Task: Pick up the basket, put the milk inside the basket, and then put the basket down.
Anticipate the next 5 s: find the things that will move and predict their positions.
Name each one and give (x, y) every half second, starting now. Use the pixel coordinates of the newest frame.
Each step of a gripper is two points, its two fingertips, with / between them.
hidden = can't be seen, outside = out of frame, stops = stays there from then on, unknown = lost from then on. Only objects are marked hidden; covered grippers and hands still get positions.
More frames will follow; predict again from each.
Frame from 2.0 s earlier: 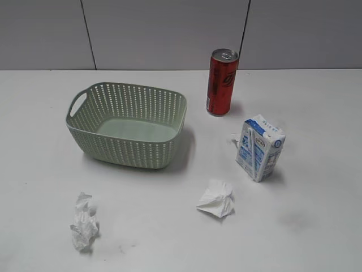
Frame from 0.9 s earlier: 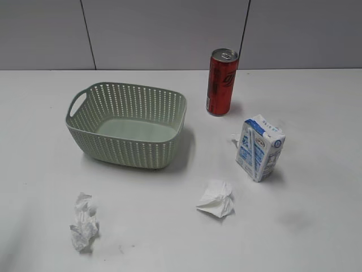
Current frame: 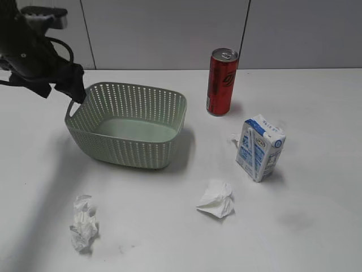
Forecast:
green perforated plastic basket: (127, 125) (127, 125) (120, 114) (110, 97) (108, 97) (108, 97) (108, 97) (108, 97) (108, 97) (108, 97) (110, 93)
blue and white milk carton: (261, 148) (261, 148) (261, 148) (261, 148) (261, 148) (261, 148) (261, 148) (261, 148) (261, 147) (252, 123) (210, 37)
robot's left gripper: (51, 94)/(82, 100) (82, 119)/(96, 120) (83, 116)/(83, 116) (67, 91)/(67, 91) (66, 93)/(66, 93) (66, 93)/(66, 93) (66, 93)/(66, 93) (66, 93)/(66, 93) (66, 93)/(66, 93) (66, 93)/(66, 93) (67, 90)/(67, 90)
robot's right gripper: outside outside outside outside outside outside (330, 63)/outside (247, 125)/(277, 112) (243, 162)/(261, 154) (243, 141)/(256, 136) (198, 36)/(215, 32)

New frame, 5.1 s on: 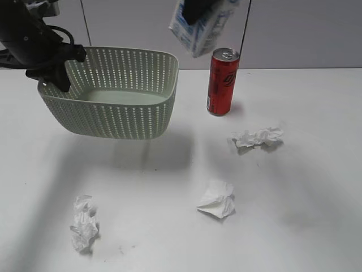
green perforated plastic basket: (110, 92) (113, 93) (115, 97) (114, 97) (117, 97) (117, 97) (117, 97) (118, 97) (119, 94) (123, 100) (127, 114)
blue and white milk carton: (203, 23) (156, 60) (145, 89) (143, 88) (145, 86) (145, 86) (146, 86) (146, 85) (148, 83) (151, 89) (153, 105)
robot's left gripper: (67, 89)/(67, 89) (71, 89)/(71, 89) (71, 89)/(71, 89) (72, 89)/(72, 89) (75, 91)/(75, 91) (75, 91)/(75, 91) (75, 91)/(75, 91) (75, 91)/(75, 91) (78, 89)/(78, 89) (82, 93)/(82, 93) (89, 115)/(89, 115)
robot's right gripper: (183, 21)/(201, 17) (136, 68)/(152, 63) (119, 89)/(142, 82) (129, 30)/(162, 23) (306, 42)/(347, 25) outside outside stops

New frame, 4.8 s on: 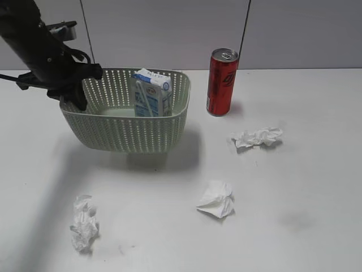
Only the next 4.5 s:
green perforated plastic basket: (126, 110) (128, 119) (130, 128) stops
blue and white milk carton: (153, 100) (154, 110) (154, 120) stops
robot's left gripper: (85, 106)/(85, 106) (89, 123)/(96, 122) (69, 105)/(103, 99) (10, 62)/(51, 63) outside outside outside outside outside outside

